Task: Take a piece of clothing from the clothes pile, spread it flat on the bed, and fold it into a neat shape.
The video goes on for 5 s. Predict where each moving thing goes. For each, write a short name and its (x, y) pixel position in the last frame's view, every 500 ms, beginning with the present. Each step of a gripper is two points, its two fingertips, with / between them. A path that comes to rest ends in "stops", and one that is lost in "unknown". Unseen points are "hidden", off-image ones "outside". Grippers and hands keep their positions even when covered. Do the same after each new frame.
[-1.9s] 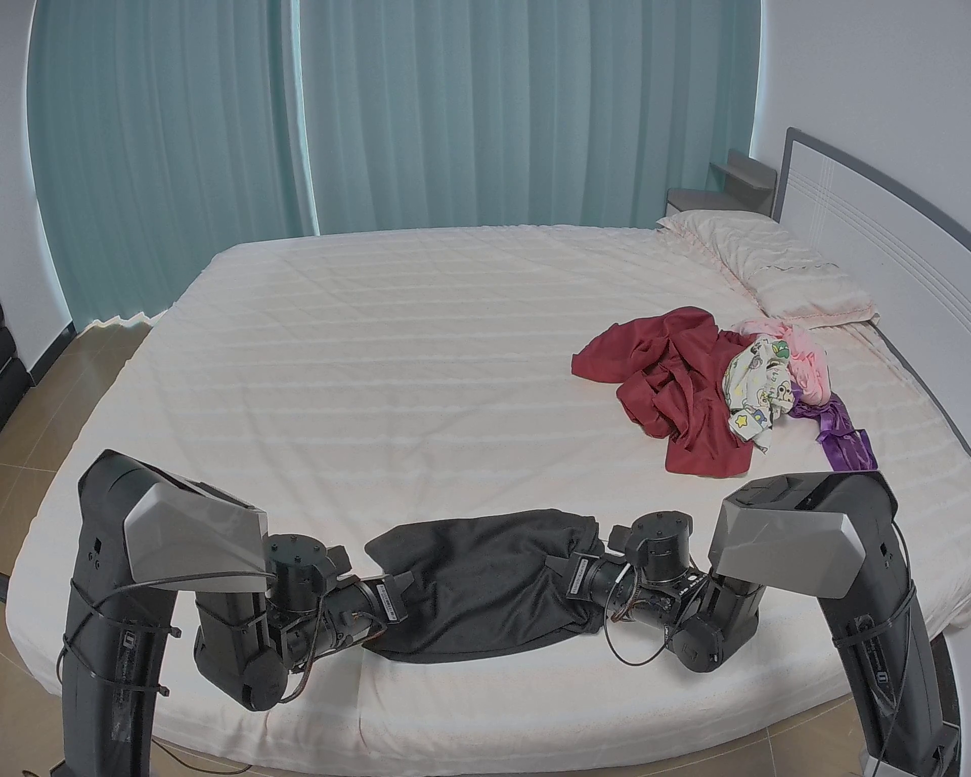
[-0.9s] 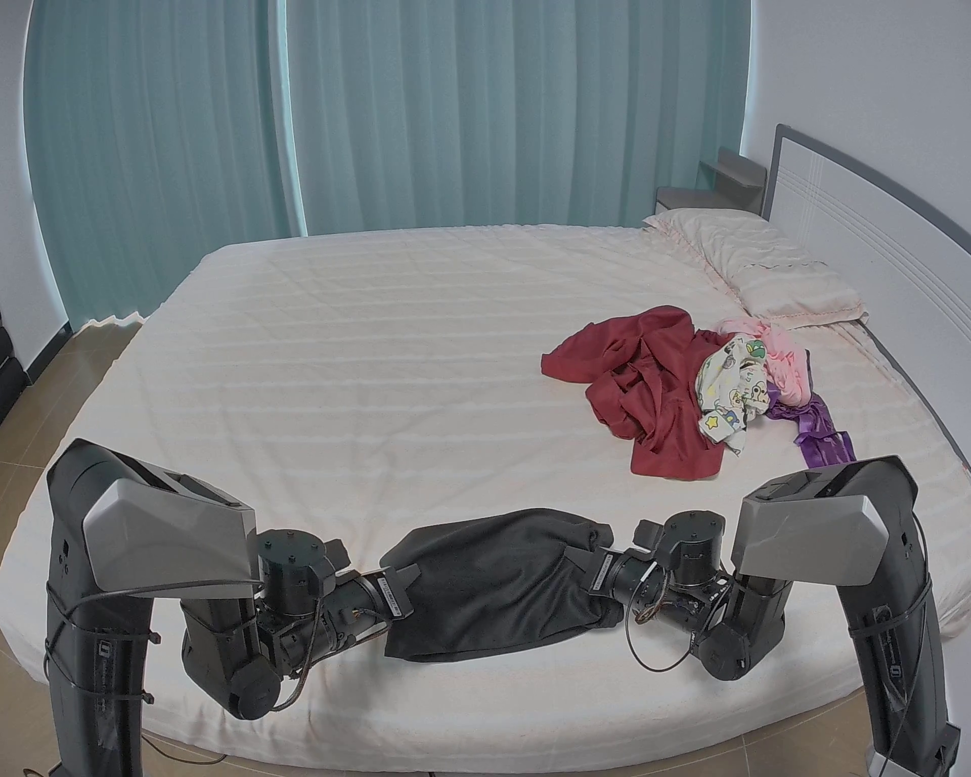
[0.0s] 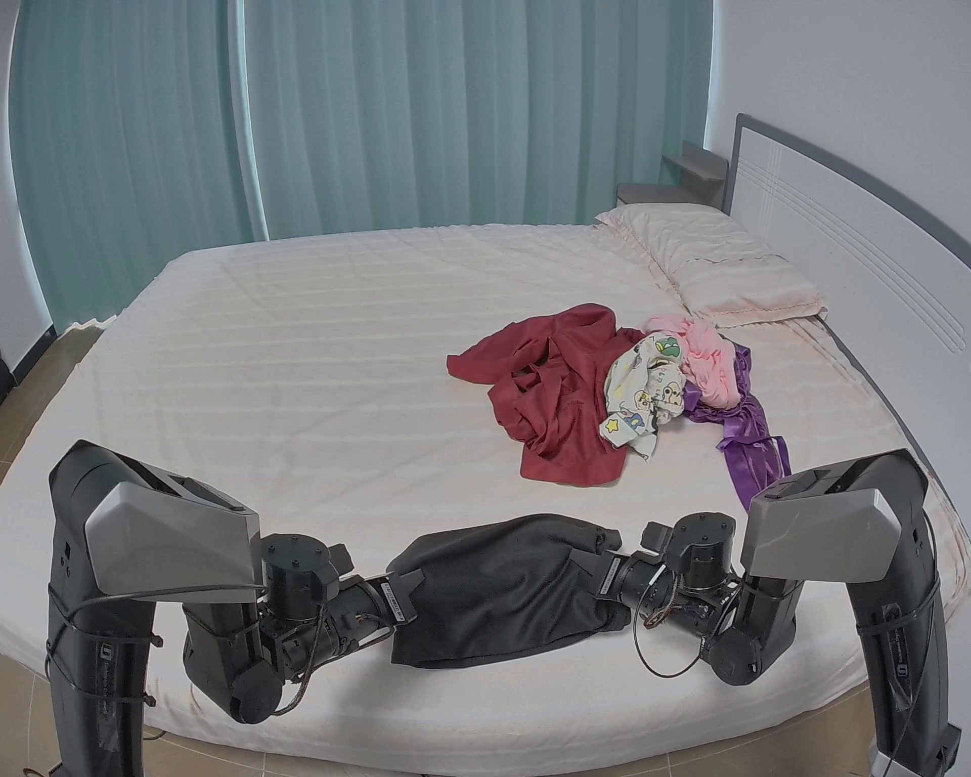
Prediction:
black garment: (510, 590) (507, 600) (505, 602) (505, 602) (504, 601) (504, 599) (504, 593) (504, 596) (503, 587) (502, 577) (501, 571)
robot's left gripper: (413, 575)/(418, 573) (391, 598)/(425, 588) (362, 588)/(416, 567) (372, 588)/(425, 566) (392, 562)/(395, 560) (390, 557)/(394, 555) (379, 554)/(383, 552) (355, 573)/(405, 549) (358, 595)/(409, 572) (363, 610)/(417, 599) (384, 612)/(431, 605)
robot's right gripper: (575, 551)/(579, 551) (558, 568)/(596, 574) (588, 538)/(634, 551) (596, 519)/(639, 537) (581, 529)/(624, 554) (581, 526)/(584, 528) (597, 510)/(599, 512) (577, 504)/(620, 529) (598, 516)/(640, 540) (593, 529)/(638, 549) (582, 551)/(630, 563)

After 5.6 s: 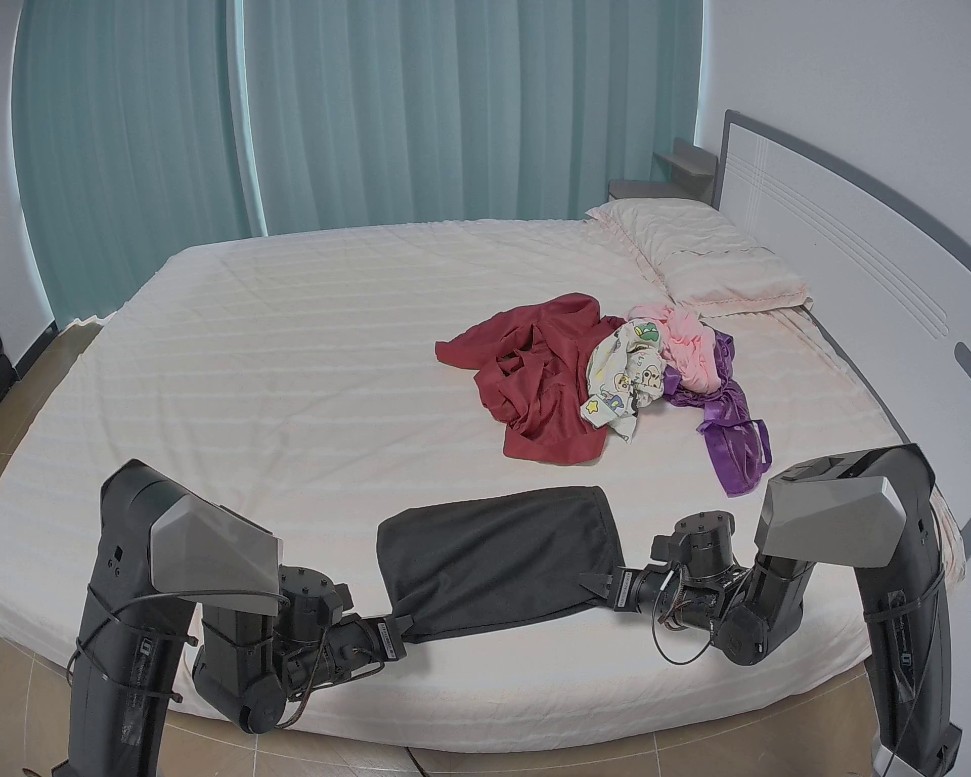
black garment: (501, 563) (502, 562) (503, 570) (505, 580) stops
robot's left gripper: (404, 619)/(408, 619) (401, 611)/(405, 611) (396, 625)/(400, 625) (391, 641)/(398, 640) (361, 635)/(423, 626) (350, 586)/(400, 554) (334, 568)/(380, 533) (323, 555)/(373, 519) (281, 472)/(337, 431) (142, 446)/(191, 395) (53, 543)/(92, 519)
robot's right gripper: (582, 574)/(618, 578) (605, 572)/(609, 573) (607, 595)/(611, 595) (610, 612)/(617, 612) (590, 588)/(649, 587) (548, 490)/(598, 519) (521, 516)/(570, 543) (560, 450)/(604, 477) (655, 394)/(699, 427) (794, 400)/(829, 426) (897, 505)/(926, 512)

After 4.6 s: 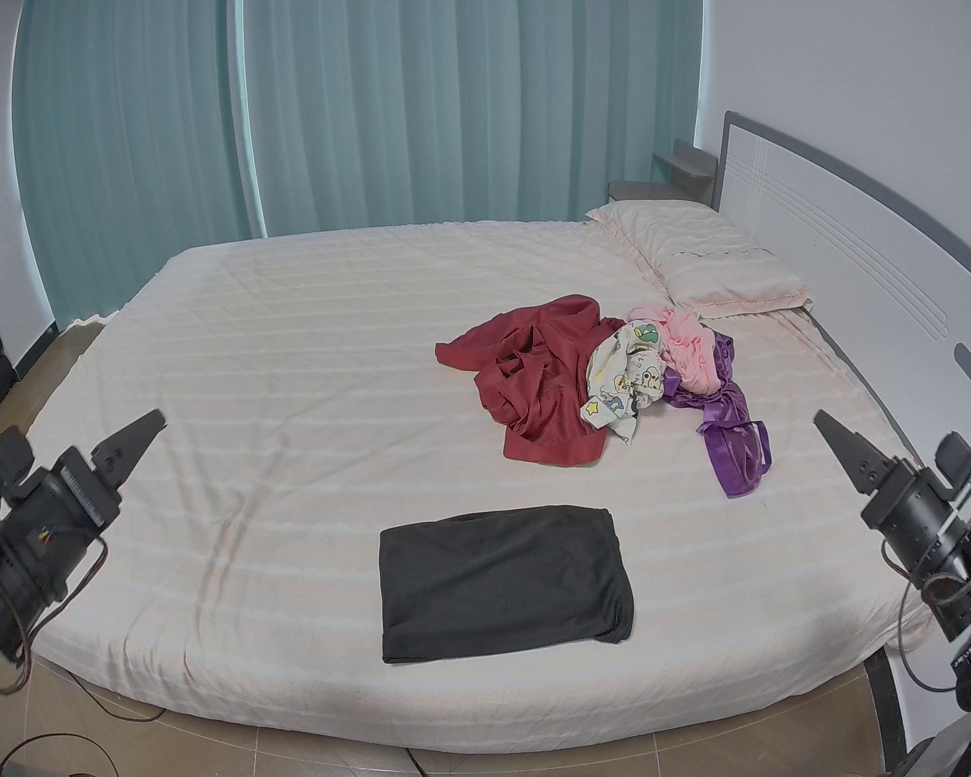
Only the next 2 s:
robot's left gripper: (113, 465)/(160, 418) (45, 564)/(85, 549) (6, 618)/(55, 625) (21, 638)/(83, 659) (46, 647)/(117, 686)
robot's right gripper: (822, 414)/(855, 438) (910, 531)/(939, 533) (920, 638)/(968, 610) (928, 638)/outside (928, 638)/outside

